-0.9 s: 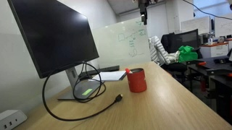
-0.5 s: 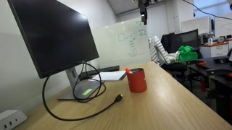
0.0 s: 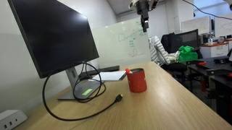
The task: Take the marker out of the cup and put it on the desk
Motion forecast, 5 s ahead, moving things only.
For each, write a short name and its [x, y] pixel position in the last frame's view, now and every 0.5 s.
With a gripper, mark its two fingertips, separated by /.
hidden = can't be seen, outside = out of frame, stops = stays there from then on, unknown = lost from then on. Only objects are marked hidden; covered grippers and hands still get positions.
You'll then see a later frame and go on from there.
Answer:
white marker with red dots and red cap: [135, 78] [135, 78] [135, 78] [135, 78] [135, 78] [135, 78] [133, 78] [131, 68] [128, 52] [141, 51] [151, 56]
gripper: [145, 32]/[147, 28] [144, 45]/[151, 43] [143, 58]/[153, 57] [138, 66]/[144, 67] [135, 70]/[139, 72] [135, 75]/[137, 76] [133, 74]/[134, 75] [131, 66]/[132, 66] [129, 51]/[130, 51] [141, 49]/[143, 49] [150, 53]/[152, 53]

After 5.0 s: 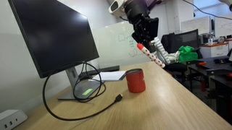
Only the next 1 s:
white marker with red dots and red cap: [151, 56] [156, 69] [150, 97]
gripper: [150, 53]/[152, 53] [156, 65]/[159, 64] [154, 76]/[157, 75]

